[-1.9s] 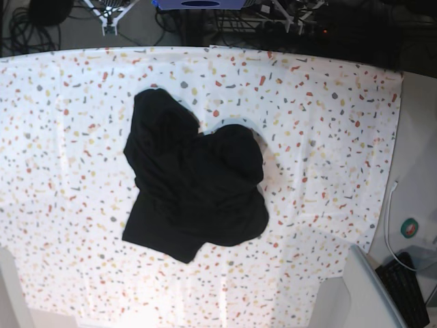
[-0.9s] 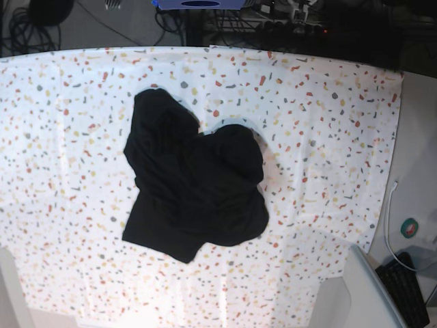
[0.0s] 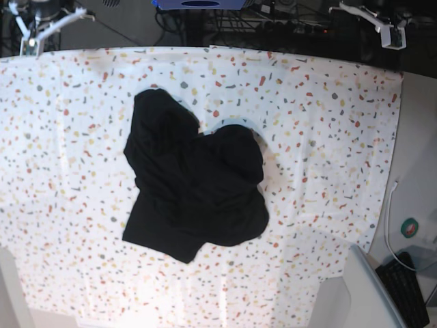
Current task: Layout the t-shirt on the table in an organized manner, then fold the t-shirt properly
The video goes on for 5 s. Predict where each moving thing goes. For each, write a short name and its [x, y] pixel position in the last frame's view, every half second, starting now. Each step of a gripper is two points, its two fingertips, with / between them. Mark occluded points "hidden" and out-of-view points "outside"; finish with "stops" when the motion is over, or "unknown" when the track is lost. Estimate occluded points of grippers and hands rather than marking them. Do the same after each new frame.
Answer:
black t-shirt: [193, 182] [193, 182] [177, 189] [158, 197] [140, 202] [132, 200] [131, 198] [126, 192] [118, 181] [102, 173] [96, 170]
robot's left gripper: [367, 58]/[367, 58] [385, 104]/[372, 109] [386, 101]/[373, 106] [413, 100]/[401, 106] [395, 111]/[382, 117] [388, 111]/[375, 116] [277, 183]/[262, 181] [229, 163]/[229, 163] [312, 136]/[312, 136] [302, 139]/[279, 137] [201, 175]/[157, 157]
robot's right gripper: [49, 47]/[49, 47] [141, 180]/[117, 184] [161, 196]/[141, 200] [126, 235]/[124, 236] [83, 267]/[81, 268] [50, 233]/[27, 236] [108, 148]/[86, 151] [98, 126]/[95, 127] [43, 116]/[40, 117] outside [9, 125]/[7, 125]

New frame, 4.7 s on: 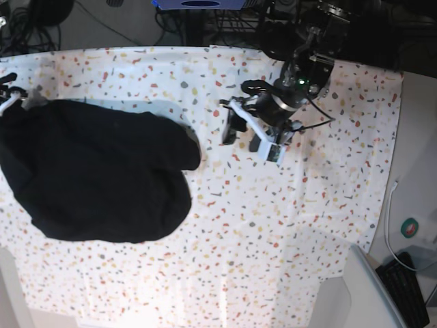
black t-shirt: [94, 169] [98, 170] [118, 189] [107, 261] [116, 264] [146, 211] [152, 200] [152, 198] [150, 196] stops
robot's left gripper: [252, 149]/[229, 143] [176, 173]/[135, 157] [234, 154]/[231, 153] [220, 303]/[217, 302] [189, 315]/[185, 314] [227, 188]/[213, 182] [301, 152]/[263, 144] [283, 225]/[246, 218] [262, 207]/[231, 190] [221, 189]/[203, 178] [223, 193]/[222, 192]
robot's right gripper: outside [14, 126]/[12, 126] [67, 115]/[64, 116] [16, 253]/[13, 253] outside [50, 140]/[47, 140] [51, 118]/[48, 119] stops

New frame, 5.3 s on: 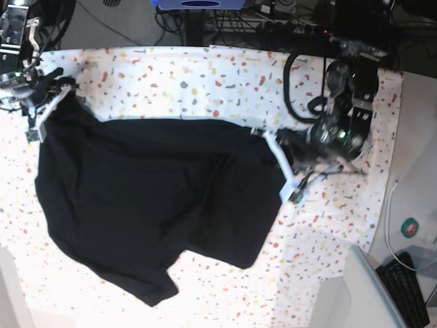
black t-shirt: [154, 192] [163, 181] [169, 174] [167, 174] [160, 178] [154, 182] [155, 182] [157, 182] [161, 183] [168, 184] [172, 179]
robot's left gripper: [273, 162]/[272, 161] [282, 100]/[281, 99] [338, 108]/[304, 101] [302, 150]/[301, 150] [283, 179]/[283, 179] [289, 198]/[289, 198] [306, 155]/[270, 150] [288, 152]/[287, 152] [301, 111]/[300, 111] [321, 105]/[320, 104] [362, 103]/[352, 100]
robot's right gripper: [52, 118]/[50, 118] [57, 107]/[54, 107] [83, 91]/[71, 93] [50, 159]/[49, 159] [44, 167]/[44, 167] [22, 181]/[22, 181] [47, 156]/[47, 156] [50, 143]/[50, 143] [66, 139]/[66, 139] [67, 141]/[66, 141] [63, 131]/[63, 131]

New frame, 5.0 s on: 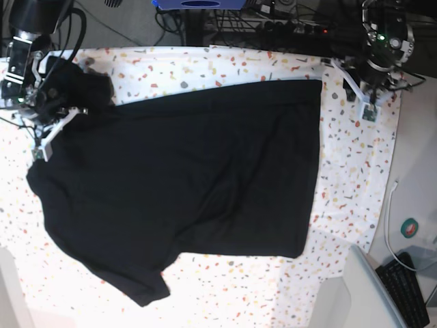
black t-shirt: [172, 179] [169, 184] [166, 191] [165, 194] [165, 195] [165, 195] [165, 195] [166, 193] [165, 189] [165, 187] [165, 185]
robot's left gripper: [362, 103]/[352, 100] [301, 128]/[300, 128] [309, 169]/[308, 169] [282, 180]/[281, 180] [292, 142]/[292, 142] [315, 154]/[315, 154] [295, 130]/[295, 130] [295, 86]/[295, 86] [287, 123]/[287, 123] [294, 147]/[294, 147] [345, 122]/[343, 122]
robot's right gripper: [63, 131]/[63, 131] [63, 130]/[63, 130] [58, 145]/[58, 145] [55, 155]/[55, 155] [55, 154]/[55, 154] [55, 153]/[55, 153] [55, 153]/[55, 153] [55, 153]/[55, 153] [56, 134]/[56, 134] [48, 134]/[48, 134] [49, 128]/[49, 128]

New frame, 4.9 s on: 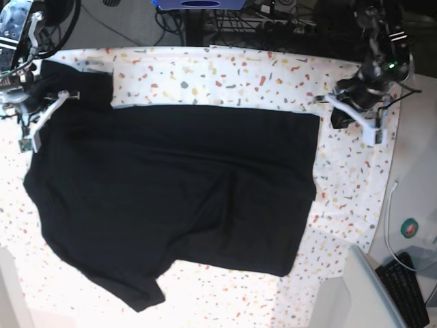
black t-shirt: [165, 185] [165, 185] [165, 185] [166, 184] [168, 183] [172, 179] [175, 173] [156, 254] [148, 272] [149, 224] [156, 184]
robot's left gripper: [337, 127]/[337, 127] [327, 117]/[302, 118] [316, 135]/[296, 139] [298, 125]/[298, 125] [305, 124]/[304, 124] [308, 121]/[307, 121] [336, 136]/[336, 136] [294, 308]/[293, 308] outside [290, 209]/[290, 209] [310, 122]/[309, 122]
robot's right gripper: [47, 128]/[47, 128] [56, 121]/[48, 121] [45, 121]/[29, 119] [46, 112]/[33, 110] [50, 121]/[35, 115] [58, 114]/[51, 111] [45, 120]/[44, 120] [19, 287]/[18, 287] outside [27, 168]/[27, 168] [34, 94]/[34, 94]

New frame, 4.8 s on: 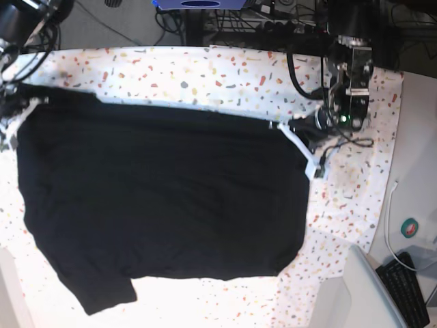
black t-shirt: [153, 193] [160, 169] [163, 196] [165, 197] [165, 199] stops
robot's left gripper: [295, 145]/[295, 145] [313, 111]/[313, 111] [311, 164]/[311, 164] [305, 164]/[305, 164] [319, 173]/[298, 176] [374, 140]/[343, 146] [377, 112]/[377, 112] [377, 109]/[376, 109] [376, 110]/[376, 110] [374, 104]/[374, 104] [365, 110]/[350, 114]
robot's right gripper: [28, 117]/[27, 117] [24, 96]/[23, 96] [30, 160]/[29, 160] [47, 170]/[46, 170] [35, 189]/[16, 188] [51, 120]/[36, 111] [67, 130]/[54, 120] [58, 133]/[58, 133] [50, 195]/[50, 195] [67, 231]/[67, 230] [43, 198]/[31, 194]

